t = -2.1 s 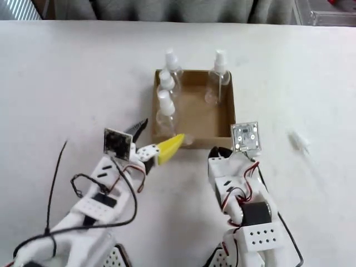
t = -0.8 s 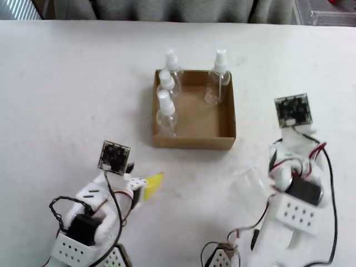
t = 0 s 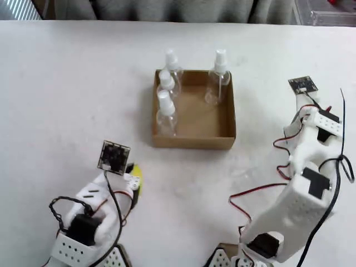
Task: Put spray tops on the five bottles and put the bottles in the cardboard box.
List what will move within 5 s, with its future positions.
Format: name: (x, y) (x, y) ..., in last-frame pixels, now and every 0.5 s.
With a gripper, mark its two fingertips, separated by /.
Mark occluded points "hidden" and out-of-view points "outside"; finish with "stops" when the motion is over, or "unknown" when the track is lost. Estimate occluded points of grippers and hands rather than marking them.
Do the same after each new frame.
left gripper: (134, 163)/(137, 164) (134, 163)/(137, 164) (118, 161)/(122, 162) (103, 160)/(107, 160) (91, 159)/(95, 159) (88, 157)/(92, 157) (87, 156)/(91, 156) (108, 152)/(112, 152) (121, 150)/(126, 150) (143, 153)/(152, 151) (152, 159)/(166, 156)
right gripper: (291, 142)/(310, 141) (297, 144)/(306, 142) (240, 150)/(249, 147) (183, 155)/(191, 151) (146, 162)/(154, 157) (148, 165)/(160, 159) (156, 165)/(174, 156) (220, 161)/(239, 156) (246, 168)/(265, 168) (251, 170)/(271, 171) (251, 171)/(271, 171)

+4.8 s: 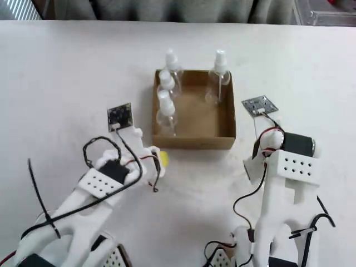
left gripper: (150, 159)/(166, 155) (154, 161)/(166, 157) (158, 163)/(166, 160) (139, 157)/(146, 155) (127, 157)/(141, 153) (117, 159)/(140, 151) (121, 158)/(145, 150) (125, 157)/(150, 149) (118, 156)/(141, 148) (121, 154)/(135, 148) (127, 152)/(134, 150)
right gripper: (251, 170)/(271, 170) (251, 172)/(270, 172) (250, 174)/(269, 175) (251, 175)/(271, 176) (252, 175)/(272, 176) (254, 175)/(273, 176) (253, 178)/(272, 179) (251, 181)/(271, 181) (251, 181)/(271, 181) (251, 181)/(271, 181) (275, 187)/(294, 191)

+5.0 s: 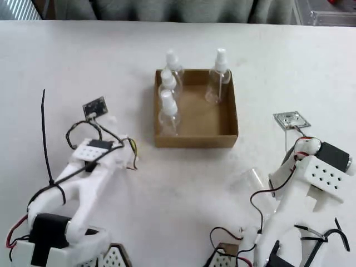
clear plastic bottle: (256, 192) (256, 192) (258, 184) (267, 185) (275, 182) (280, 183) (284, 184) (288, 185) (288, 171) (293, 178) (292, 182)
left gripper: (127, 152)/(134, 150) (127, 152)/(134, 150) (127, 152)/(134, 150) (127, 152)/(134, 150) (122, 157)/(129, 155) stops
right gripper: (275, 187)/(294, 191) (263, 205)/(282, 207) (259, 202)/(279, 197) (285, 202)/(293, 185) (295, 204)/(300, 186) (301, 199)/(309, 192) (307, 194)/(318, 198) (313, 189)/(327, 204) (310, 162)/(324, 177) (307, 153)/(324, 173) (303, 162)/(321, 184)

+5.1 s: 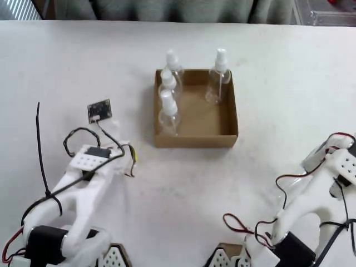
white spray top with tube: (123, 175) (123, 175) (123, 175) (123, 175) (123, 175) (123, 175) (123, 175) hidden hidden hidden (50, 83)
clear plastic bottle: (291, 183) (290, 183) (290, 182) (291, 179) (291, 176) (298, 157) (302, 140) (300, 123) (296, 101) (278, 95) (240, 112)
left gripper: (123, 158)/(131, 156) (123, 158)/(131, 156) (123, 158)/(131, 156) (123, 158)/(131, 156) (123, 158)/(131, 156) (123, 158)/(131, 156) (123, 158)/(131, 156) (117, 152)/(126, 150) (107, 141)/(116, 139) (88, 123)/(99, 119) (57, 91)/(71, 86)
right gripper: (302, 164)/(320, 186) (297, 161)/(317, 185) (292, 161)/(313, 185) (288, 163)/(309, 184) (287, 163)/(306, 182) (290, 144)/(311, 154) (290, 123)/(317, 128) (288, 105)/(318, 112) (284, 85)/(316, 94) (266, 82)/(300, 88) (227, 103)/(264, 101)

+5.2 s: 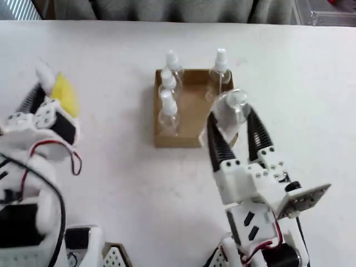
white spray top with tube: (50, 83) (47, 31) (110, 36) (123, 54) (124, 65) (133, 91) (139, 110) (146, 125) (152, 140) (156, 135) (163, 128)
clear plastic bottle: (225, 118) (164, 159) (160, 164) (162, 162) (164, 160) (163, 160) (163, 161) (163, 161) (163, 161) (169, 157) (172, 154)
left gripper: (44, 79)/(60, 72) (37, 18)/(60, 12) (93, 8)/(118, 8) (110, 35)/(133, 33) (112, 48)/(135, 46) (120, 75)/(143, 76) (128, 95)/(150, 98) (136, 112)/(157, 117) (144, 130)/(164, 135) (148, 126)/(169, 131) (153, 132)/(188, 160)
right gripper: (211, 112)/(249, 106) (147, 165)/(175, 142) (143, 171)/(169, 147) (145, 169)/(171, 145) (147, 166)/(174, 144) (146, 167)/(173, 144) (146, 168)/(172, 145) (145, 169)/(171, 145) (145, 171)/(171, 146) (150, 166)/(176, 141) (155, 159)/(182, 139)

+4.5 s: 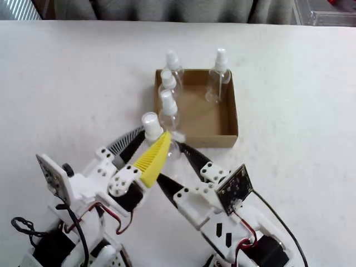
white spray top with tube: (156, 135) (163, 128) (176, 119) (193, 110) (210, 100) (228, 88) (230, 88) (232, 80) (234, 72) stops
clear plastic bottle: (169, 157) (172, 154) (181, 149) (195, 141) (207, 128) (220, 108) (221, 105) (224, 100) (226, 96) stops
left gripper: (148, 126)/(169, 131) (153, 132)/(188, 160) (145, 135)/(191, 172) (126, 138)/(177, 167) (127, 151)/(176, 173) (130, 160)/(172, 176) (119, 148)/(125, 151) (114, 146)/(119, 148) (109, 144)/(113, 145) (106, 143)/(110, 144) (106, 143)/(110, 144)
right gripper: (150, 166)/(176, 141) (155, 159)/(182, 139) (164, 150)/(193, 133) (178, 137)/(209, 124) (190, 123)/(224, 112) (203, 103)/(240, 93) (204, 100)/(242, 90) (208, 94)/(243, 87) (212, 88)/(244, 84) (213, 87)/(242, 86) (214, 88)/(241, 88)

